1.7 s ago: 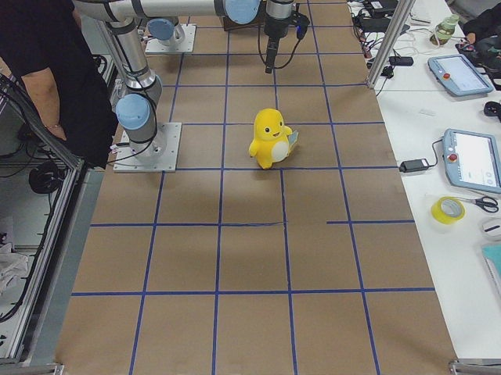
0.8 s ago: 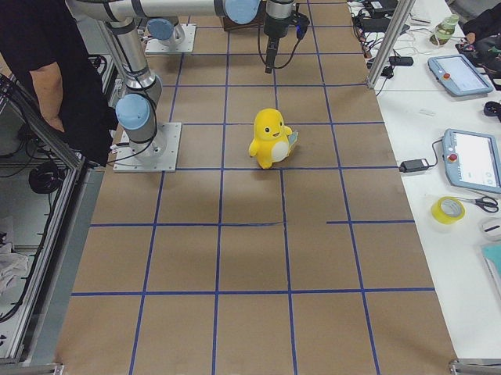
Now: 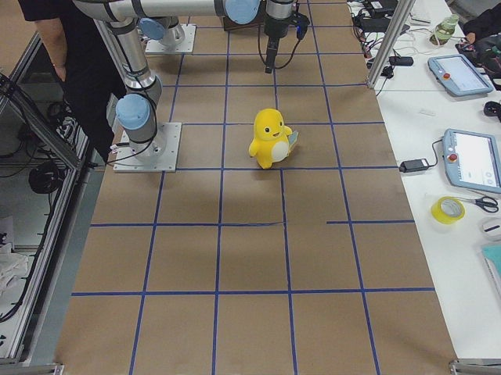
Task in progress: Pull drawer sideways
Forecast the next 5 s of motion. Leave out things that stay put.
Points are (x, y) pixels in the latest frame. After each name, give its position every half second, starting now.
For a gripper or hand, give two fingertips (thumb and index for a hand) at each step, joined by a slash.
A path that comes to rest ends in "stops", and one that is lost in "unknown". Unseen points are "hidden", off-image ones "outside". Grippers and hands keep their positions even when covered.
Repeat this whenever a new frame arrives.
human hand on the left: (65, 76)/(63, 81) (71, 83)/(70, 88) (76, 89)/(77, 94) (74, 94)/(75, 100) (73, 100)/(74, 105) (73, 100)/(75, 105) (75, 94)/(77, 99) (76, 90)/(77, 94) (73, 86)/(75, 91) (75, 88)/(78, 93) (77, 90)/(79, 95)
robot's left gripper: outside/(268, 7) outside/(266, 7) outside/(263, 6) outside/(264, 6) outside/(264, 2) outside/(264, 0) stops

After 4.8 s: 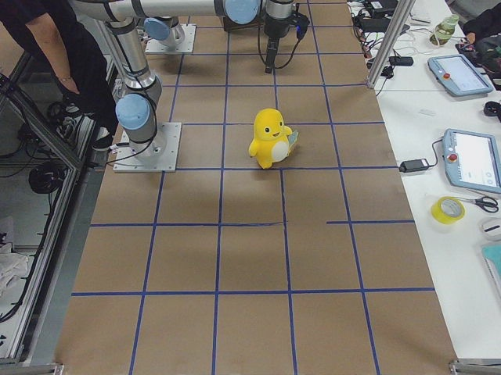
human hand on the left: (77, 89)/(79, 94) (78, 92)/(80, 97) (79, 95)/(80, 101) (79, 96)/(81, 101) (79, 95)/(81, 101) (79, 95)/(81, 100) (81, 91)/(83, 97) (83, 82)/(85, 88) (84, 69)/(87, 75) stops
robot's left gripper: outside outside outside/(265, 0) outside/(265, 2) outside/(265, 3) (266, 1)/(266, 5) (268, 2)/(267, 6) (268, 4)/(268, 8) stops

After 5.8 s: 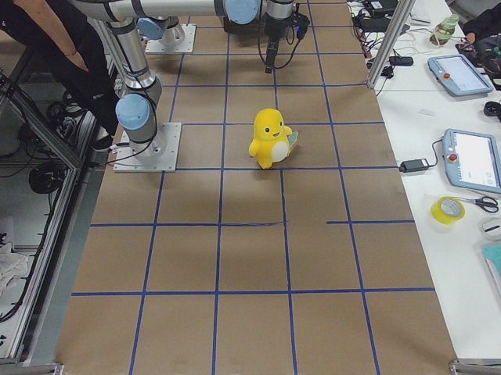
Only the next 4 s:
human hand on the left: (85, 65)/(88, 71) (85, 65)/(89, 71) (86, 65)/(89, 71) (86, 64)/(90, 71) (87, 61)/(90, 68) (86, 56)/(90, 63) (85, 50)/(89, 57) stops
robot's left gripper: (271, 7)/(271, 11) (271, 7)/(271, 11) (272, 3)/(270, 17) (275, 0)/(272, 18) outside/(271, 3) outside outside stops

